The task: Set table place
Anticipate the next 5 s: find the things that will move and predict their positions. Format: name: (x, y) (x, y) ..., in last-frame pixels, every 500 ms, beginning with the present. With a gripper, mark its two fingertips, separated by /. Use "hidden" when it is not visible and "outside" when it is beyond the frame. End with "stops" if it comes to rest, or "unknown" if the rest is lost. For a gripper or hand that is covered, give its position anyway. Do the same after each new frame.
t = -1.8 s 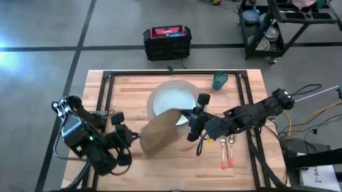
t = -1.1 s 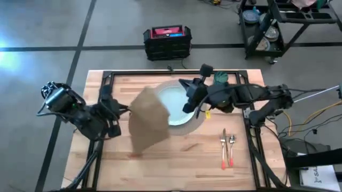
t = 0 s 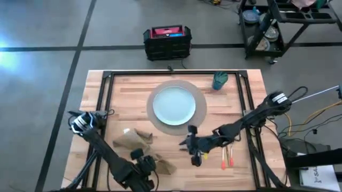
brown cloth napkin: (143, 151) (148, 150) (148, 148) (148, 147) (150, 141) (154, 126) (158, 119) (161, 125) (164, 130) (166, 142) (165, 160)
left gripper: (154, 161)/(158, 163) (159, 157)/(163, 162) (159, 155)/(161, 157) (157, 152)/(159, 154) (150, 140)/(151, 142) (140, 119)/(141, 121) (137, 112)/(137, 114) (143, 125)/(143, 127) (149, 138)/(149, 140) (153, 151)/(153, 153) (154, 162)/(154, 164)
right gripper: (179, 143)/(180, 150) (175, 152)/(177, 163) (177, 151)/(179, 161) (177, 151)/(178, 153) (177, 137)/(177, 139) (177, 111)/(177, 113) (178, 98)/(178, 100) (184, 104)/(184, 105) (189, 109)/(189, 111) (194, 113)/(194, 115) (195, 116)/(195, 122)

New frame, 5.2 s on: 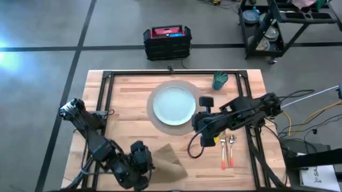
brown cloth napkin: (165, 166) (163, 168) (163, 169) (161, 168) (156, 162) (153, 152) stops
left gripper: (153, 167)/(153, 169) (147, 174)/(148, 176) (141, 172)/(143, 174) (140, 165)/(141, 167) (142, 154)/(143, 156) (140, 150)/(144, 155) (144, 152)/(148, 159) (146, 160)/(151, 166) (149, 165)/(153, 168) stops
right gripper: (192, 119)/(193, 128) (180, 145)/(183, 155) (174, 147)/(178, 156) (171, 150)/(173, 154) (164, 146)/(165, 149) (161, 140)/(164, 144) (161, 145)/(164, 151) (158, 142)/(161, 149) (156, 140)/(159, 148) (154, 147)/(156, 151) (153, 146)/(155, 149)

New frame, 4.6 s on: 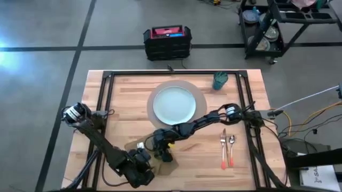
brown cloth napkin: (152, 153) (154, 153) (155, 152) (157, 152) (158, 153) (159, 154) (159, 155) stops
left gripper: (150, 166)/(153, 168) (147, 165)/(150, 167) (145, 164)/(147, 166) (142, 163)/(144, 165) stops
right gripper: (153, 148)/(156, 151) (153, 146)/(155, 149) (153, 143)/(155, 146) (153, 140)/(155, 144) (153, 141)/(155, 146) (152, 142)/(155, 147) (153, 144)/(155, 150) stops

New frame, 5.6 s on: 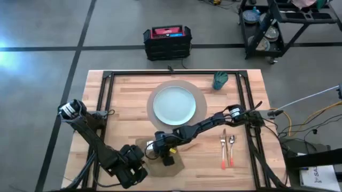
brown cloth napkin: (160, 156) (160, 156) (159, 155) (158, 153) (156, 151) (154, 152) (153, 156) (153, 160) stops
left gripper: (143, 161)/(145, 163) (143, 161)/(145, 163) (140, 164)/(141, 165) (138, 162)/(139, 164) (135, 162)/(136, 164) (132, 161)/(132, 163) (134, 168)/(135, 170) (141, 181)/(143, 183) (145, 187)/(146, 188) stops
right gripper: (153, 148)/(156, 153) (151, 146)/(154, 150) (158, 146)/(159, 148) (169, 144)/(170, 146) (178, 140)/(178, 141) (181, 131)/(182, 133) (178, 135)/(180, 139) (172, 148)/(174, 155) (162, 154)/(167, 163) (152, 159)/(158, 167) (147, 162)/(152, 170)

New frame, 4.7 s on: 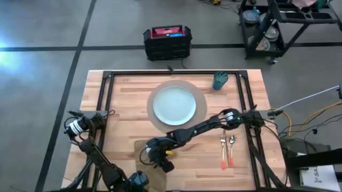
brown cloth napkin: (153, 163) (153, 163) (153, 163) (153, 163) (153, 163) (153, 163) (153, 161) (153, 157) (154, 154) (154, 152) (156, 149)
left gripper: (145, 187)/(147, 189) (145, 187)/(147, 189) (146, 187)/(147, 189) (146, 187)/(148, 188) (146, 187)/(148, 188) (146, 186)/(148, 188) (144, 184)/(146, 185) (140, 178)/(142, 179) (138, 172)/(139, 174) (134, 168)/(135, 170) (136, 156)/(137, 158)
right gripper: (149, 161)/(154, 168) (146, 163)/(151, 171) (146, 165)/(150, 172) (146, 166)/(149, 172) (147, 168)/(149, 172) (147, 169)/(149, 172) (148, 167)/(149, 170) (150, 162)/(152, 164) (153, 157)/(154, 159) (160, 154)/(161, 156) (167, 153)/(168, 155)

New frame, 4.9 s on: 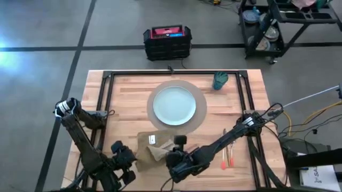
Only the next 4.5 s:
brown cloth napkin: (156, 150) (156, 147) (155, 144) (155, 142) (154, 140) (153, 138) (152, 136) (153, 137) (155, 139) (158, 142)
left gripper: (136, 158)/(137, 160) (135, 148)/(136, 150) (135, 142)/(135, 144) (134, 136)/(134, 137) (134, 132)/(134, 133) (134, 129)/(134, 131) (134, 126)/(134, 128) (135, 130)/(136, 132) (137, 139)/(138, 141) (140, 147)/(141, 149)
right gripper: (166, 154)/(167, 156) (172, 150)/(172, 152) (172, 144)/(173, 146) (173, 139)/(173, 141) (171, 135)/(172, 137) (168, 131)/(169, 133) (165, 128)/(166, 130) (165, 130)/(166, 133) (166, 137)/(168, 141) (168, 143)/(170, 149)

